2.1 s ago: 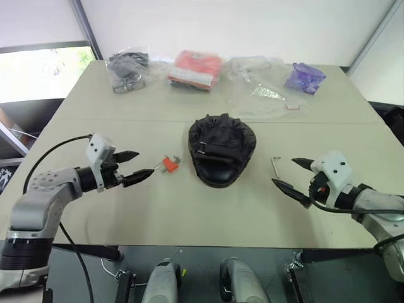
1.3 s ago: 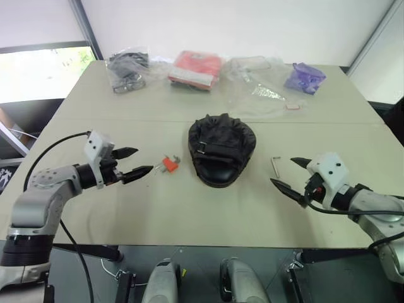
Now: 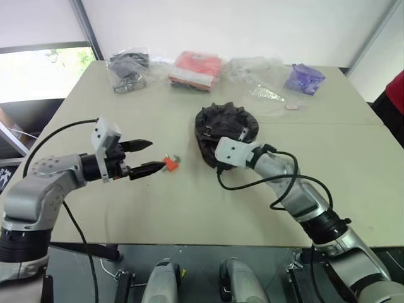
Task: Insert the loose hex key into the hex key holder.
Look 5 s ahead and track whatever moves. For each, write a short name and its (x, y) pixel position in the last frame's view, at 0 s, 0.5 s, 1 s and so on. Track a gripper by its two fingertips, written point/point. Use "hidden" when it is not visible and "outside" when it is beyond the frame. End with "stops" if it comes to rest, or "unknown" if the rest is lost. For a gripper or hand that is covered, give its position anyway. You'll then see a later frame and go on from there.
black punching mitt: (225, 135) (228, 129) (224, 127) (225, 125) (235, 122) (283, 119) (322, 124) (335, 147) (367, 174) (386, 134) (381, 152)
left gripper: (153, 143)/(166, 163) (157, 145)/(170, 165) (161, 147)/(175, 167) (162, 148)/(176, 169) (164, 151)/(178, 170) (163, 146)/(177, 165) (168, 142)/(181, 161) (175, 145)/(188, 164) (182, 149)/(194, 168) (187, 151)/(199, 170) (188, 152)/(201, 171)
right gripper: (224, 128)/(213, 139) (227, 123)/(217, 133) (223, 120)/(214, 129) (223, 117)/(216, 123) (230, 111)/(225, 115) (273, 109)/(269, 113) (313, 112)/(308, 116) (333, 126)/(329, 130) (366, 148)/(362, 152) (381, 116)/(377, 120) (374, 130)/(369, 138)

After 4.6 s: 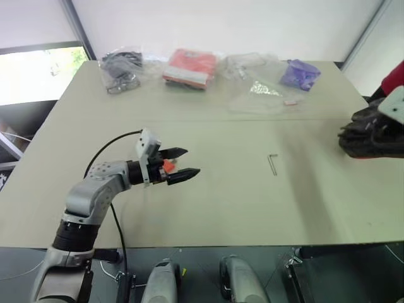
black punching mitt: (376, 131) (383, 157) (385, 176) (374, 170) stops
orange hex key holder: (168, 165) (168, 165) (168, 165) (168, 165) (168, 165) (168, 165) (167, 165) (161, 164) (162, 164) (167, 166) (175, 158)
left gripper: (188, 151)/(201, 170) (188, 152)/(201, 171) (188, 153)/(200, 171) (186, 151)/(198, 169) (151, 146)/(164, 165) (124, 146)/(135, 167) (123, 149)/(134, 170) (129, 157)/(141, 178) (131, 156)/(144, 178) (135, 156)/(148, 177) (140, 154)/(152, 174)
right gripper: (370, 115)/(366, 120) (376, 133)/(370, 142) (376, 143)/(367, 159) (356, 117)/(332, 151) (257, 140)/(238, 165) (195, 157)/(180, 179) (175, 166)/(160, 185) (167, 162)/(155, 178) (165, 162)/(160, 169) (170, 163)/(167, 168) (178, 154)/(177, 160)

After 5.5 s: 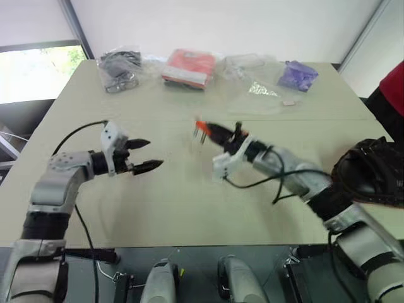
orange hex key holder: (203, 128) (206, 117) (206, 126) (205, 126) (204, 125) (207, 124) (202, 125) (198, 130) (200, 135) stops
left gripper: (151, 142)/(163, 162) (181, 109)/(186, 127) (203, 111)/(202, 130) (207, 114)/(208, 131) (208, 117)/(211, 129) (211, 121)/(215, 127) (206, 122)/(210, 128) (202, 129)/(205, 134) (204, 134)/(207, 139) stops
right gripper: (206, 123)/(206, 129) (211, 111)/(211, 118) (210, 120)/(211, 127) (209, 120)/(210, 127) (208, 119)/(209, 126) (211, 119)/(212, 126) (215, 121)/(215, 135) (246, 131)/(232, 147) (269, 141)/(251, 158) (269, 148)/(257, 163) (265, 154)/(256, 163)

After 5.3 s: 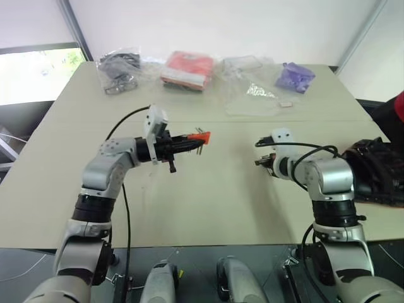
orange hex key holder: (198, 138) (198, 123) (207, 108) (210, 108) (214, 110) (215, 112) (217, 105) (217, 102) (215, 99) (201, 112) (182, 156)
silver hex key: (268, 164) (251, 68) (230, 74) (224, 80) (227, 76) (226, 73) (226, 73) (229, 72) (228, 89) (211, 113) (189, 159)
left gripper: (202, 138)/(205, 142) (203, 122)/(206, 127) (211, 107)/(214, 111) (214, 107)/(218, 111) (218, 109)/(221, 114) (218, 110)/(222, 114) (221, 103)/(225, 107) (220, 100)/(224, 104) (220, 97)/(223, 101) (205, 110)/(209, 114) (185, 154)/(188, 157)
right gripper: (263, 158)/(255, 163) (251, 59)/(247, 63) (230, 64)/(227, 68) (223, 70)/(220, 74) (224, 66)/(221, 70) (224, 62)/(220, 66) (224, 62)/(220, 66) (228, 61)/(224, 65) (234, 78)/(225, 83) (259, 91)/(234, 113) (233, 135)/(219, 166)

